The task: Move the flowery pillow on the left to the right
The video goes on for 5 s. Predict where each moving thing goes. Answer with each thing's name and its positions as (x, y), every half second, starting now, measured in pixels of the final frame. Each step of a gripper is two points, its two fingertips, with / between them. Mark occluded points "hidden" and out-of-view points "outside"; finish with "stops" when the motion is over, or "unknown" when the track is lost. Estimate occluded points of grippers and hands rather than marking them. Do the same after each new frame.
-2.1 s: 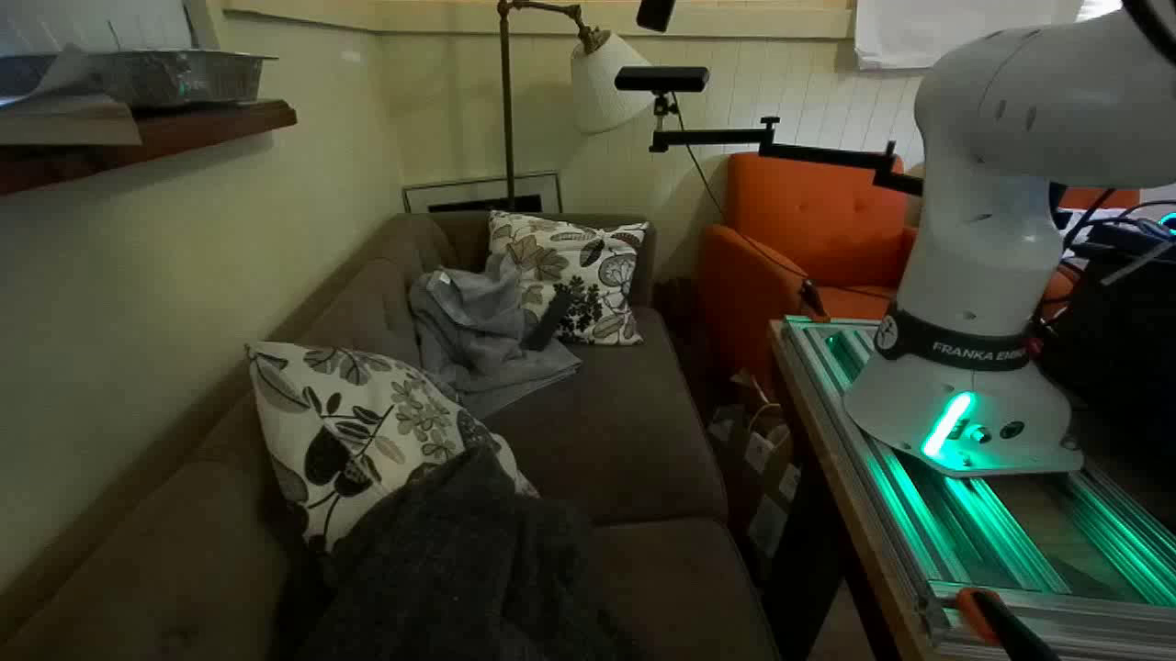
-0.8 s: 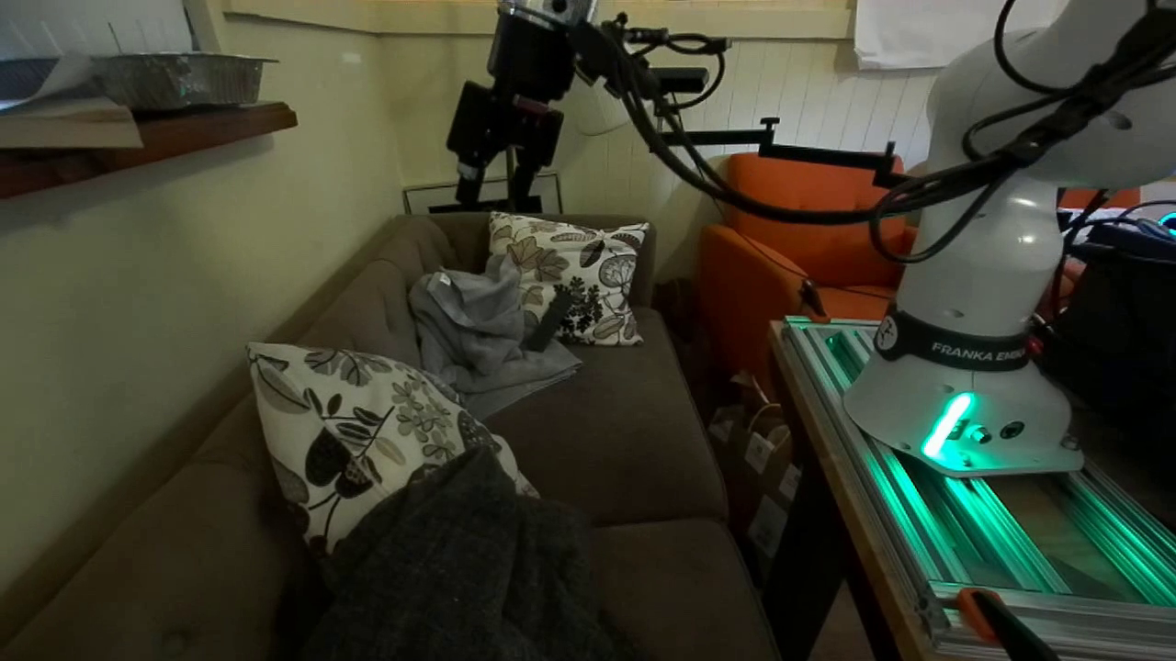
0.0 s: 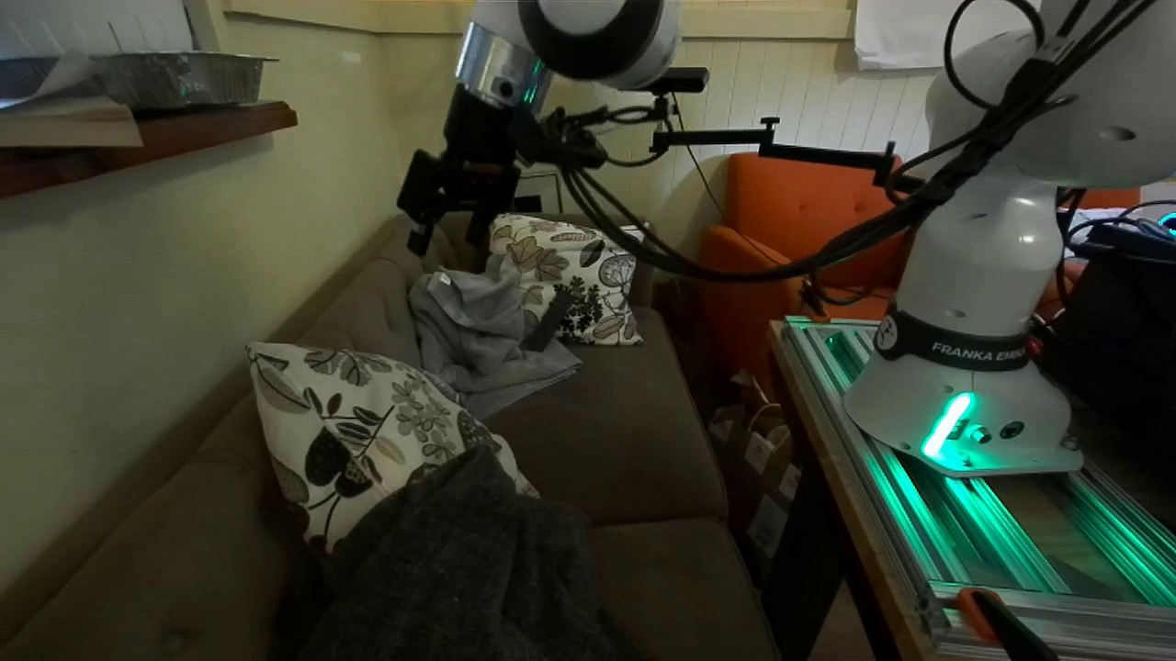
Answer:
gripper: (469, 244)/(416, 252) (411, 299)/(353, 314) (339, 327)/(272, 348) (358, 340)/(296, 365) (324, 373)/(263, 407) (314, 391)/(284, 407) (282, 405)/(282, 405) (252, 368)/(243, 370) (238, 286)/(177, 289) (320, 324)/(244, 338) (354, 354)/(291, 382)

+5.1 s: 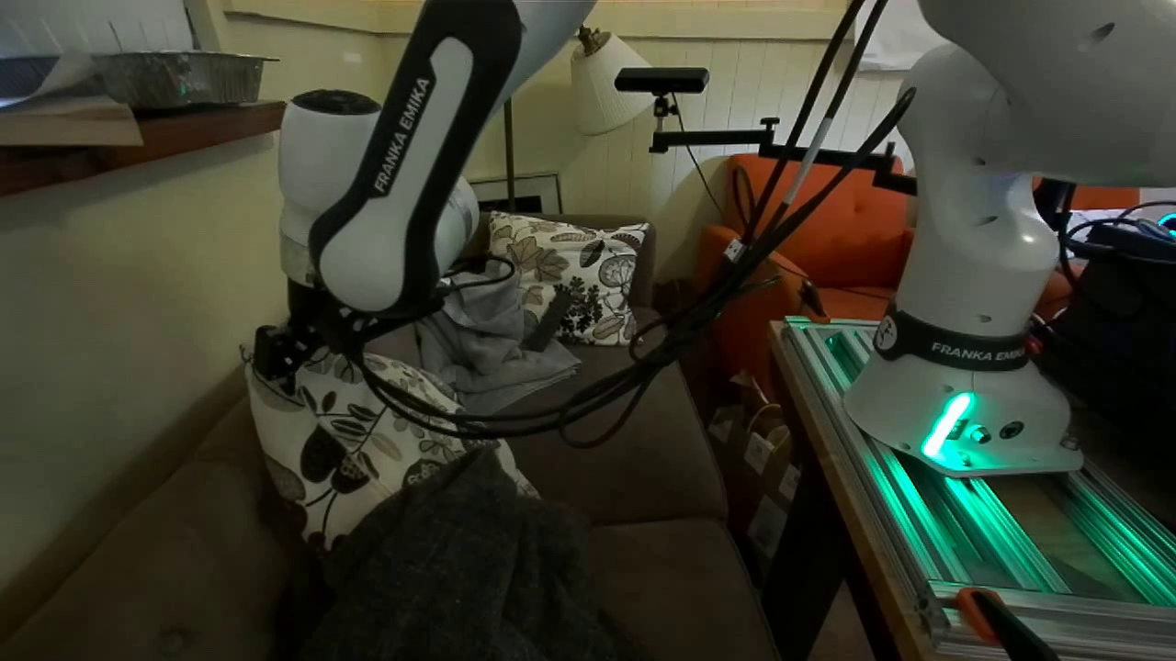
white floral pillow: (373, 454) (373, 454) (373, 454) (374, 454) (378, 449) (395, 419) (420, 373) (460, 350) (497, 348) (498, 360) (493, 364)
dark grey blanket: (463, 577) (463, 577) (463, 577) (463, 577) (463, 574) (462, 574) (460, 576) (468, 586) (478, 600) stops
gripper: (351, 358)/(289, 387) (332, 370)/(271, 405) (333, 382)/(293, 408) (316, 398)/(305, 405) (303, 396)/(297, 399) (302, 340)/(295, 341) (375, 254)/(368, 253) (464, 212)/(459, 210) (472, 236)/(467, 234) (496, 245)/(492, 243) (479, 252)/(476, 249)

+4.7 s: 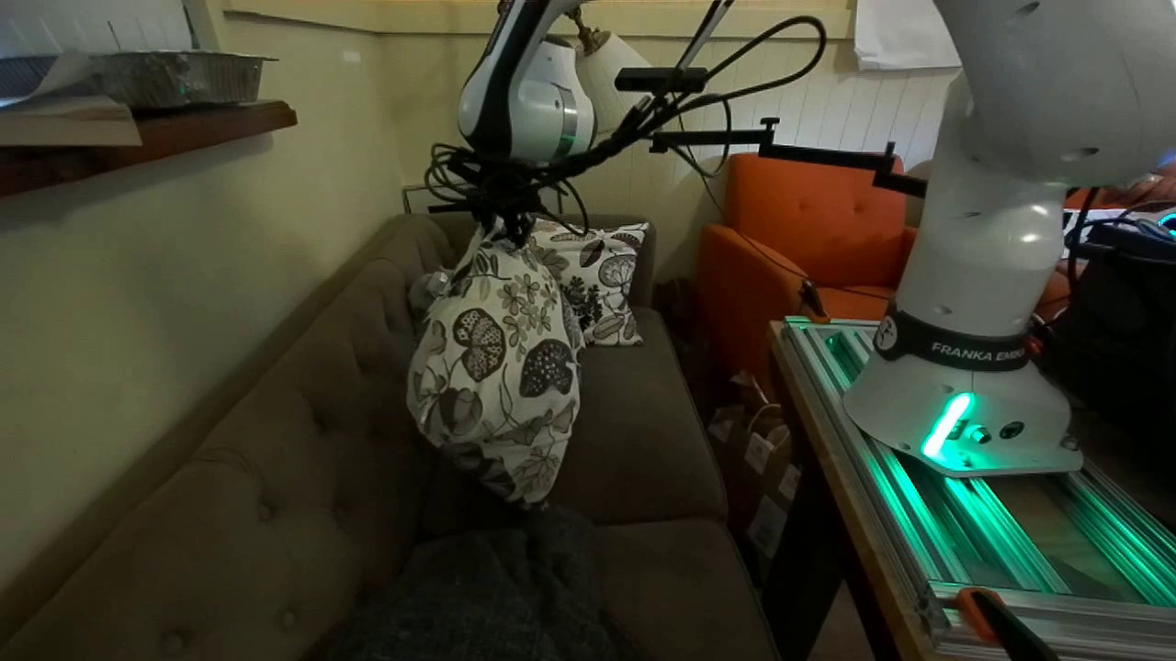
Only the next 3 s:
white floral pillow: (496, 364) (492, 365) (470, 365) (464, 361) stops
gripper: (489, 246)/(485, 244) (480, 251)/(476, 249) (446, 248)/(443, 245) (406, 240)/(403, 237) (407, 222)/(397, 210) (418, 200)/(386, 174) (441, 186)/(389, 167)

